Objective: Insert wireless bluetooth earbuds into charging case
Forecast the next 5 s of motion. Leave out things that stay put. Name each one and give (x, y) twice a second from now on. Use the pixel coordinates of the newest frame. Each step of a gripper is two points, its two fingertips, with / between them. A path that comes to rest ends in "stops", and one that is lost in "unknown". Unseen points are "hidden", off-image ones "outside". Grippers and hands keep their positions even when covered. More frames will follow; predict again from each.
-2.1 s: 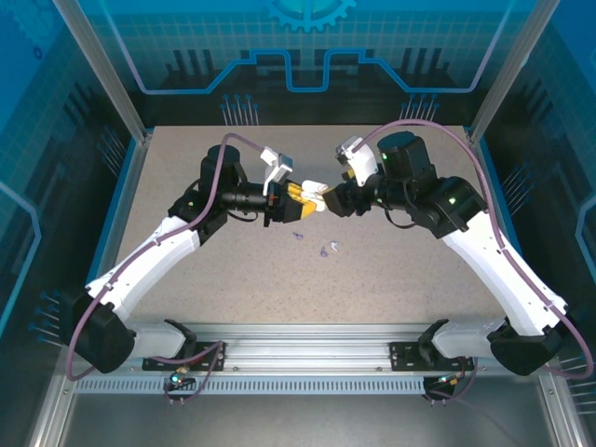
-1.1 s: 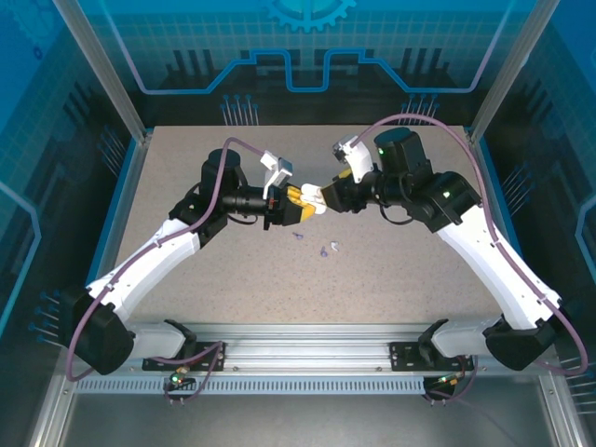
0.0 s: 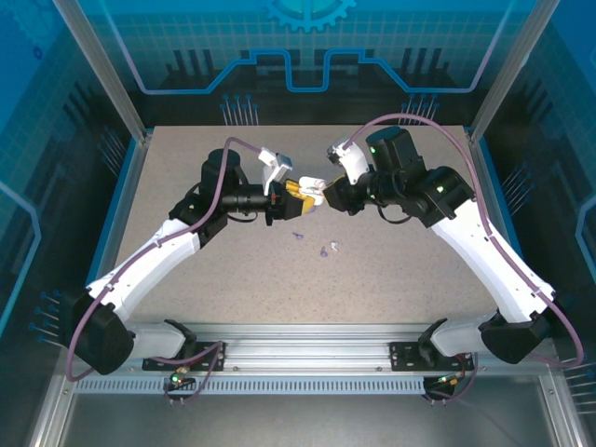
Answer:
robot's right gripper: (325, 189)/(331, 185) (324, 189)/(338, 180) (313, 185)/(326, 176) (320, 183)/(327, 179) (322, 184)/(327, 180) (323, 184)/(328, 180) (322, 185)/(330, 181) (318, 189)/(323, 185) (319, 193)/(324, 188) stops

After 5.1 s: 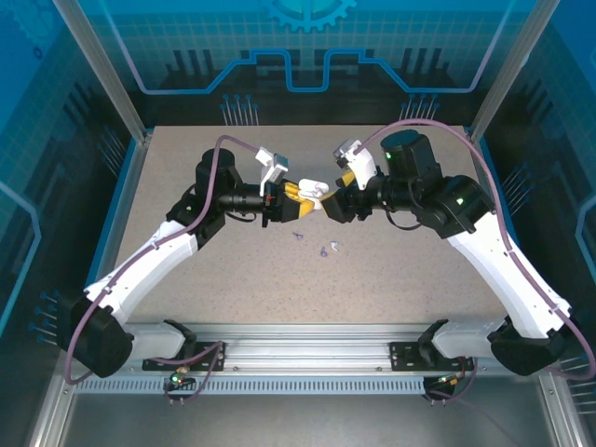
white charging case: (313, 195) (312, 195) (311, 195) (312, 194) (311, 194) (311, 194) (310, 194) (311, 193) (311, 194) (310, 200) (305, 205)
white earbud: (319, 194) hidden hidden (317, 193) (317, 193) hidden hidden (317, 194) (316, 195) (315, 200) (310, 205)
robot's right gripper: (322, 196)/(339, 181) (320, 188)/(335, 175) (315, 190)/(332, 178) (324, 193)/(337, 184) (322, 196)/(334, 187) (317, 189)/(325, 183) (313, 191)/(323, 183) (319, 190)/(324, 186) (323, 188)/(326, 185) (320, 198)/(322, 194) (318, 210)/(324, 196)

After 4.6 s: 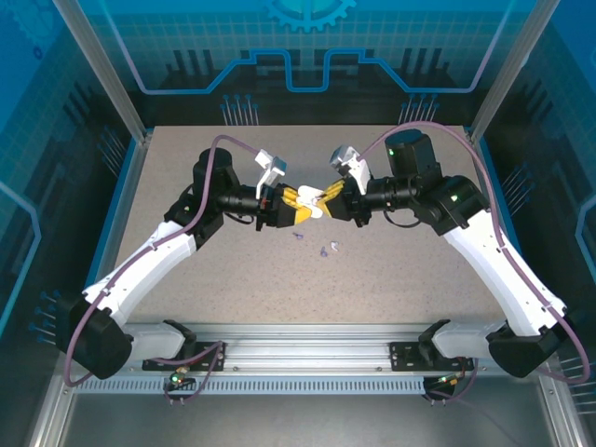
white charging case: (310, 201) (303, 206) (296, 210) (290, 215) (284, 223) (283, 223) (283, 223) (283, 223) (283, 222) (289, 218) (297, 213)
white earbud: (315, 201) (309, 206) (302, 210) (296, 215) (291, 224) (290, 223) (290, 223) (289, 224) (290, 222) (296, 218) (301, 214)
robot's left gripper: (311, 205)/(311, 210) (311, 205)/(310, 211) (306, 199)/(308, 204) (289, 217)/(291, 222) (283, 227)/(286, 232) (282, 226)/(285, 231) (282, 226)/(285, 231) (282, 227)/(285, 232) (281, 225)/(285, 230) (287, 223)/(291, 226) (297, 217)/(301, 220)
robot's right gripper: (320, 200)/(322, 197) (318, 210)/(326, 194) (340, 187)/(363, 176) (344, 231)/(364, 227) (331, 245)/(348, 242) (325, 243)/(340, 240) (326, 245)/(340, 242) (331, 243)/(339, 242) (335, 241)/(341, 241) (333, 222)/(339, 222) (332, 189)/(337, 189)

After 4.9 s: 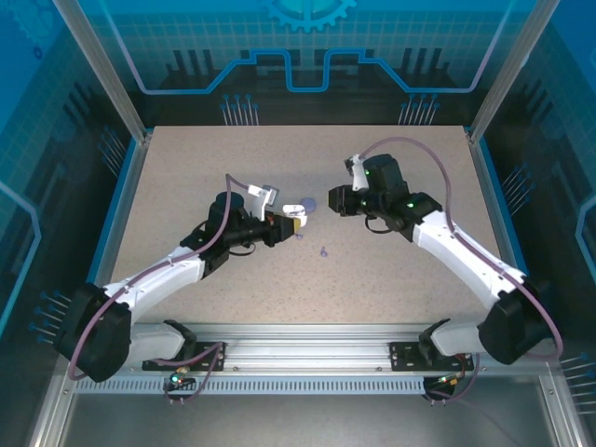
white charging case: (294, 215) (306, 205) (314, 196) (313, 190) (313, 189) (312, 187) (312, 185) (311, 185) (312, 187) (314, 192) (315, 196)
robot's left gripper: (295, 218)/(299, 221) (311, 212)/(314, 215) (316, 198)/(320, 202) (317, 190)/(320, 195) (316, 188)/(320, 194) (315, 186)/(318, 191) (314, 185)/(318, 190) (314, 185)/(318, 190) (315, 188)/(318, 193) (315, 194)/(319, 200) (315, 197)/(319, 203)
robot's right gripper: (331, 195)/(337, 195) (323, 178)/(329, 177) (312, 168)/(319, 166) (307, 170)/(313, 167) (304, 171)/(311, 168) (304, 171)/(311, 167) (303, 173)/(310, 169) (302, 174)/(312, 168) (304, 172)/(318, 164) (320, 169)/(335, 161) (307, 190)/(318, 183)

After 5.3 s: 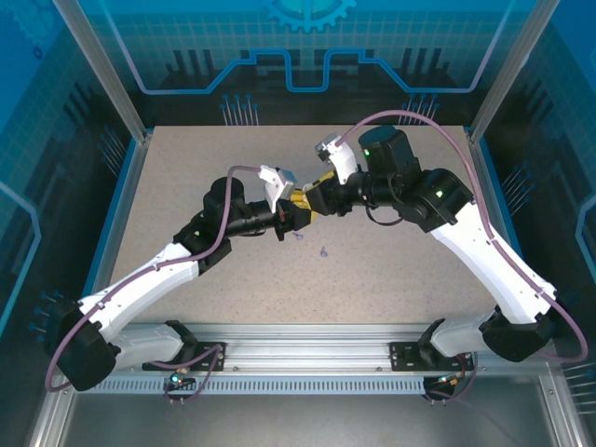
white charging case: (315, 197) (316, 198) (316, 198) (315, 196) (314, 193) (314, 190) (314, 186) (312, 185) (313, 191) (315, 197) (316, 203)
white earbud: hidden hidden hidden hidden hidden hidden hidden (317, 183) (318, 189) (319, 196) (320, 200)
white earbud: hidden hidden (309, 197) (307, 194) (306, 192) (307, 189) (307, 185) (307, 184) (308, 190) (309, 196) (310, 202)
robot's left gripper: (316, 198)/(319, 204) (316, 200)/(319, 206) (316, 200)/(319, 206) (316, 198)/(319, 204) (316, 195)/(320, 201) (316, 192)/(319, 198) (316, 187)/(319, 193) (314, 186)/(318, 192) (313, 187)/(317, 192) (314, 189)/(318, 195) (315, 207)/(318, 213)
robot's right gripper: (306, 191)/(316, 184) (304, 195)/(315, 188) (310, 189)/(315, 186) (310, 186)/(312, 184) (310, 180)/(311, 179) (313, 176)/(313, 176) (314, 171)/(314, 171) (319, 173)/(319, 173) (321, 181)/(321, 181) (320, 184)/(323, 183) (322, 194)/(333, 187)

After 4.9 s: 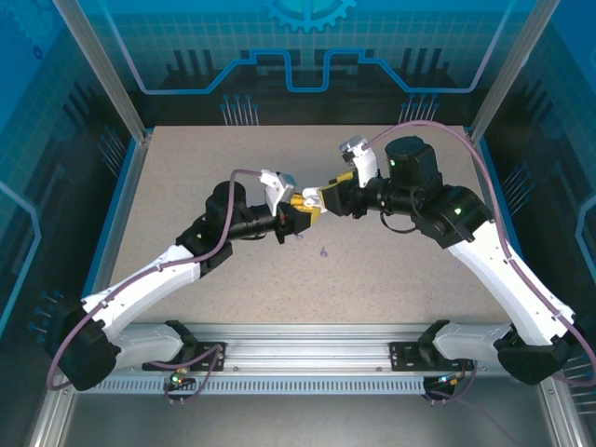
white charging case: (316, 201) (315, 208) (315, 210) (315, 210) (314, 206) (312, 198) (310, 190) (308, 185) (304, 181) (302, 180) (304, 186)
white earbud: (320, 200) hidden hidden hidden hidden hidden hidden hidden hidden (307, 178) (310, 185)
white earbud: (310, 200) (309, 206) hidden hidden (307, 204) (305, 198) (303, 192) (300, 189) (297, 185) (298, 184) (300, 189)
robot's left gripper: (315, 201)/(319, 207) (314, 211)/(317, 217) (314, 211)/(317, 217) (314, 213)/(316, 219) (314, 207)/(317, 213) (313, 199)/(316, 206) (311, 191)/(316, 197) (309, 187)/(314, 193) (305, 183)/(310, 189) (302, 181)/(307, 187) (305, 188)/(309, 193)
robot's right gripper: (321, 188)/(332, 181) (314, 208)/(324, 200) (308, 212)/(318, 205) (309, 208)/(314, 205) (315, 197)/(317, 196) (311, 192)/(311, 192) (307, 185)/(308, 185) (303, 181)/(304, 181) (302, 179)/(303, 179) (306, 177)/(308, 177) (310, 178)/(317, 178)

